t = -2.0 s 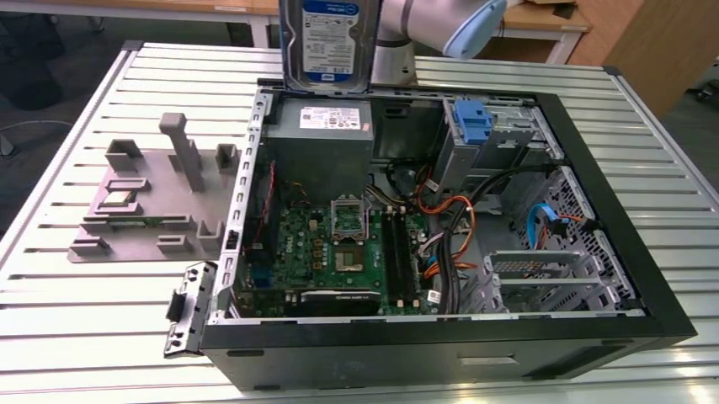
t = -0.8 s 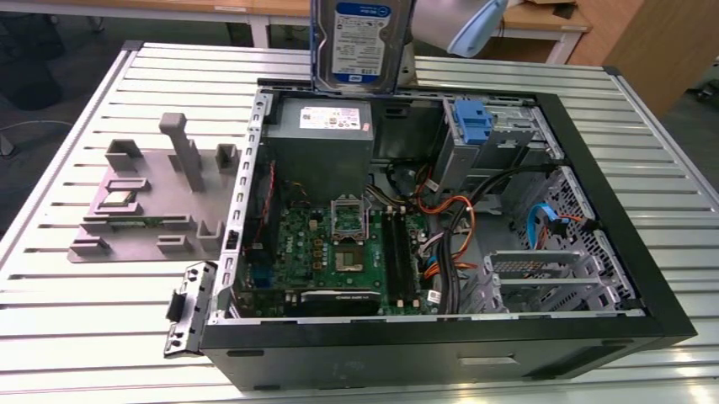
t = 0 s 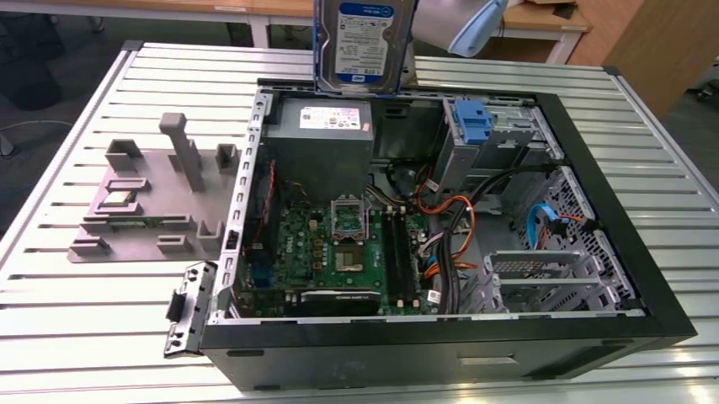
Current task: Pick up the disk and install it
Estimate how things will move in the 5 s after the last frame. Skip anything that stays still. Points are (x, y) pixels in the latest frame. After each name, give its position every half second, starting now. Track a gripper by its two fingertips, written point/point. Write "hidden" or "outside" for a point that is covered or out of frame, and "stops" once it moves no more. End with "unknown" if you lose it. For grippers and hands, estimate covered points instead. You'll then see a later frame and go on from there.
hard disk in blue caddy: (365, 35) (366, 37) (367, 40) (367, 43) (368, 48) (369, 54) (370, 59) (371, 66) (371, 72) (372, 78) (373, 85)
black two-finger gripper: outside outside outside (373, 7)/(372, 1) (374, 12)/(373, 5) (375, 18)/(374, 10) (376, 25)/(375, 16) (378, 32)/(377, 22) (379, 39)/(378, 29) (380, 46)/(379, 36) (381, 54)/(380, 43)

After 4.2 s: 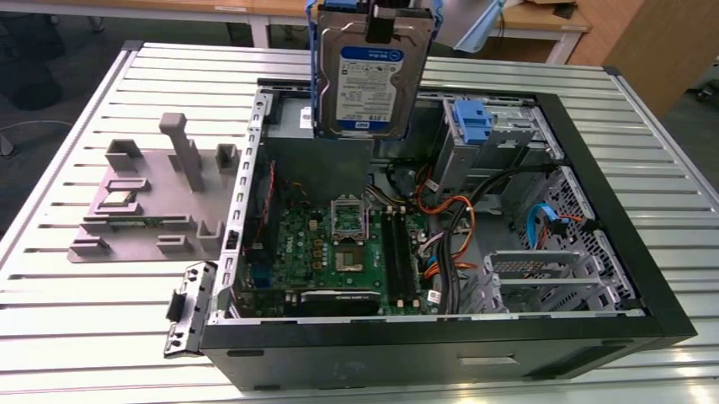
hard disk in blue caddy: (372, 74) (373, 81) (373, 88) (374, 95) (375, 102) (376, 109) (378, 117) (380, 126) (381, 135) (383, 144) (385, 153)
black two-finger gripper: (380, 42)/(379, 31) (381, 49)/(380, 39) (382, 57)/(381, 46) (383, 64)/(382, 54) (384, 72)/(383, 61) (385, 81)/(384, 69) (387, 90)/(386, 77) (389, 100)/(387, 87) (390, 111)/(389, 97) (392, 121)/(391, 108) (393, 132)/(392, 117)

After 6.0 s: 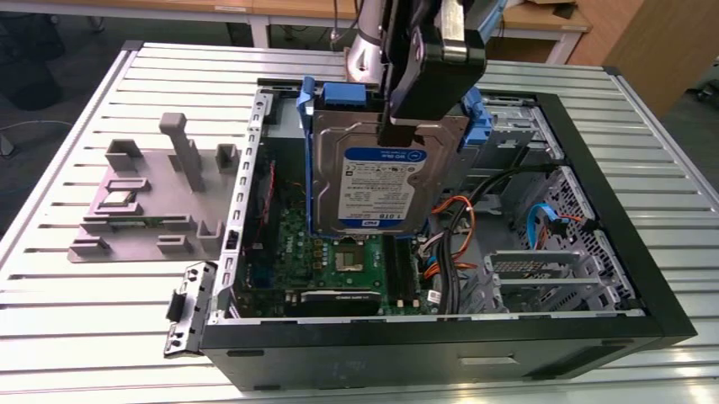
hard disk in blue caddy: (386, 165) (391, 165) (394, 165) (394, 165) (396, 165) (409, 165) (428, 165) (454, 166) (480, 167) (501, 170) (514, 178)
black two-finger gripper: (395, 144)/(394, 129) (400, 145)/(399, 130) (403, 145)/(402, 130) (403, 145)/(402, 130) (405, 145)/(404, 130) (418, 145)/(417, 131) (440, 146)/(439, 132) (470, 147)/(468, 132) (500, 148)/(497, 134) (524, 153)/(521, 138) (540, 162)/(536, 147)

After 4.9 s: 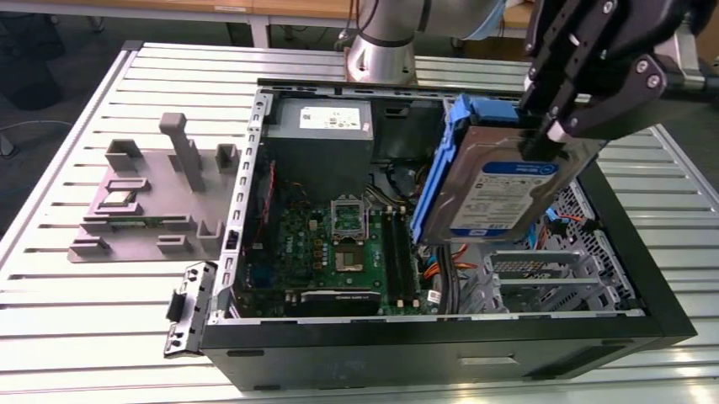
hard disk in blue caddy: (512, 176) (522, 186) (537, 193) (556, 198) (580, 200) (597, 203) (606, 207) (610, 211) (609, 213) stops
black two-finger gripper: (537, 159)/(534, 145) (550, 171)/(546, 156) (568, 179)/(564, 163) (591, 184)/(585, 168) (616, 187)/(611, 171) (637, 190)/(631, 174) (646, 195)/(639, 179) (650, 199)/(643, 183) (646, 200)/(640, 185) (644, 201)/(637, 185) (640, 202)/(633, 186)

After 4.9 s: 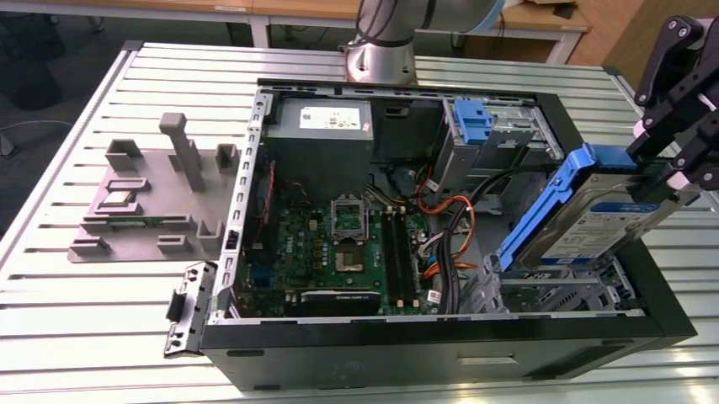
hard disk in blue caddy: (606, 213) (599, 218) (593, 223) (587, 228) (584, 230) (579, 234) (574, 239) (568, 245) (566, 246) (563, 248) (561, 250)
black two-finger gripper: (641, 201)/(635, 185) (634, 207)/(628, 191) (628, 213)/(621, 197) (621, 219)/(614, 202) (618, 221)/(611, 204) (611, 226)/(604, 209) (606, 231)/(598, 213) (599, 237)/(591, 219) (596, 239)/(588, 221) (593, 242)/(585, 224) (590, 245)/(582, 227)

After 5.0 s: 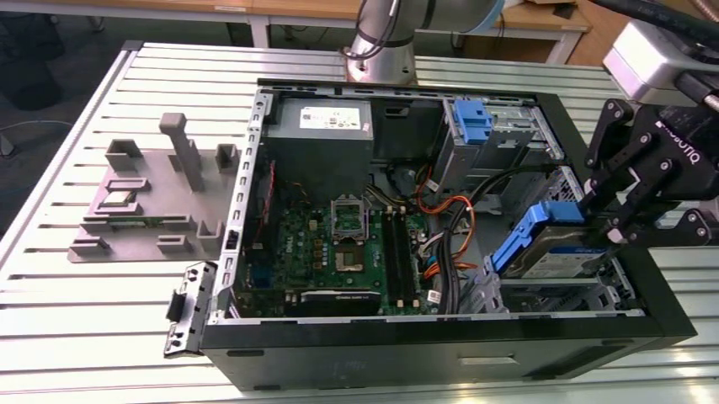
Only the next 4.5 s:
hard disk in blue caddy: (561, 250) (552, 260) (529, 283) stops
black two-finger gripper: (590, 245)/(582, 227) (598, 257)/(579, 217) (618, 288)/(571, 192) (619, 290)/(571, 193) (620, 292)/(572, 194) (620, 292)/(572, 194) (615, 287)/(572, 200) (608, 280)/(573, 208) (601, 274)/(574, 216) (597, 270)/(574, 221)

